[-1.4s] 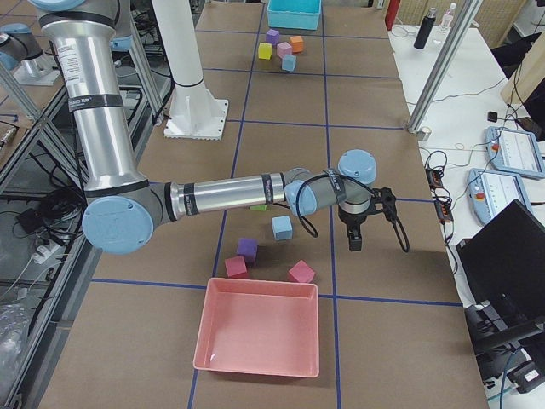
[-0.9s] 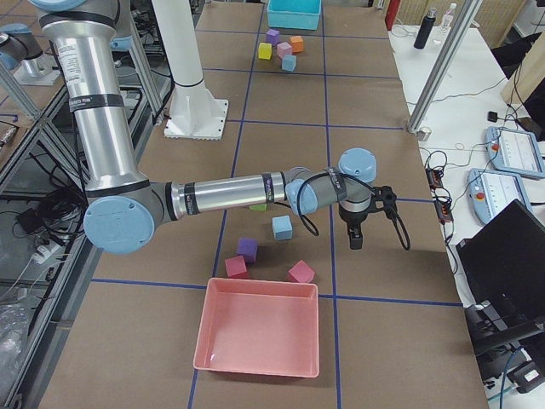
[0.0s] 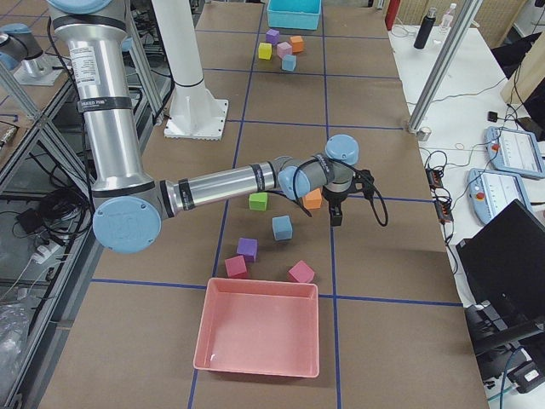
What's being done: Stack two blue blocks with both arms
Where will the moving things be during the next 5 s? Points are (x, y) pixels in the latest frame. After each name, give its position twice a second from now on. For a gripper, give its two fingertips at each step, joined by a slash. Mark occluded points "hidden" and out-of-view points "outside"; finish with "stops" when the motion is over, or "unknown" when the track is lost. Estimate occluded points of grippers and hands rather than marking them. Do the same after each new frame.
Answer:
robot's left gripper: outside outside (312, 2)/(313, 7) stops
robot's right gripper: (330, 200)/(334, 224) (303, 191)/(305, 214) (292, 205)/(295, 226) (290, 212)/(295, 233) (284, 209)/(290, 229) (281, 210)/(287, 230) (280, 209)/(287, 229) (276, 215)/(283, 235) (277, 215)/(284, 235) (279, 216)/(286, 236) (279, 220)/(284, 236)

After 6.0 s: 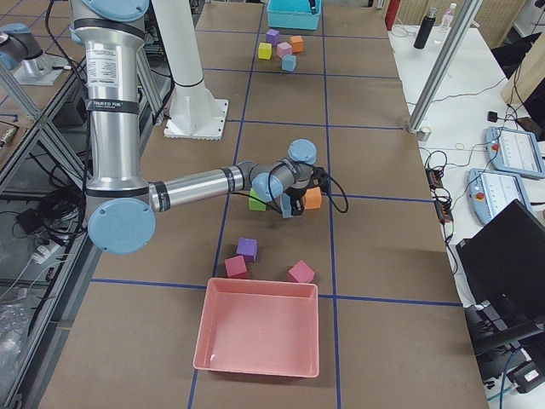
light blue block: (290, 205) (295, 178) (300, 150) (297, 136) (291, 128) (288, 123) (285, 120) (286, 117) (290, 117) (293, 117) (294, 118)
robot's left gripper: (313, 12)/(315, 17) (311, 32)/(313, 38) (304, 48)/(304, 56) (298, 54)/(295, 62) (297, 50)/(291, 59) stops
robot's right gripper: (292, 195)/(296, 209) (304, 162)/(307, 176) (303, 139)/(305, 151) (297, 124)/(298, 135) (292, 122)/(293, 133) (289, 118)/(289, 129) (286, 114)/(286, 124) (286, 113)/(286, 123) (292, 112)/(292, 121) stops

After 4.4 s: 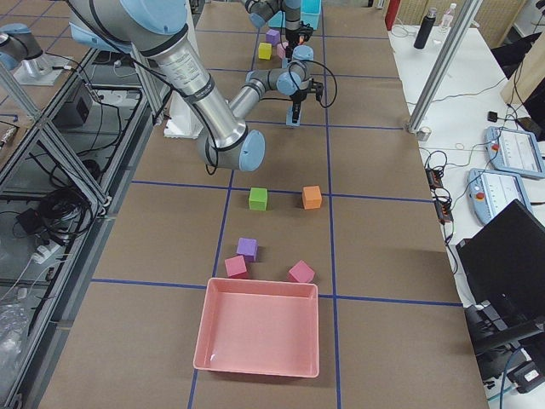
light blue block: (289, 63) (289, 63) (289, 63) (289, 63) (289, 63) (289, 65) (293, 73) (296, 81) (300, 90) (298, 101) (297, 104)
robot's left gripper: (295, 53)/(290, 62) (295, 53)/(290, 62) (295, 53)/(290, 62) (295, 55)/(290, 64) (293, 60)/(288, 68) (292, 63)/(288, 69) (297, 64)/(294, 70) (300, 73)/(299, 80) (302, 90)/(301, 97) (300, 101)/(300, 108) (300, 105)/(299, 112)
robot's right gripper: (295, 113)/(294, 122) (296, 113)/(295, 122) (296, 109)/(295, 121) (302, 106)/(301, 120) (308, 107)/(307, 121) (311, 112)/(311, 127) (317, 123)/(318, 138) (339, 148)/(342, 166) (359, 187)/(367, 210) (360, 210)/(369, 235) (360, 211)/(369, 236)

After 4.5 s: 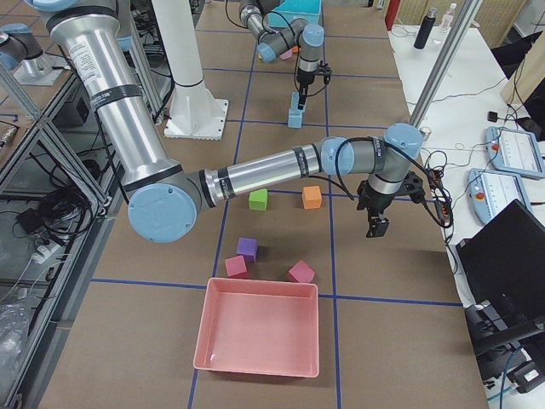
robot's left gripper: (300, 102)/(300, 109) (300, 105)/(299, 112) (299, 105)/(299, 112) (297, 106)/(297, 113) (296, 107)/(295, 114) (296, 107)/(295, 114) (296, 106)/(295, 114) (299, 99)/(298, 109) (321, 55)/(319, 64) (344, 11)/(341, 18) outside

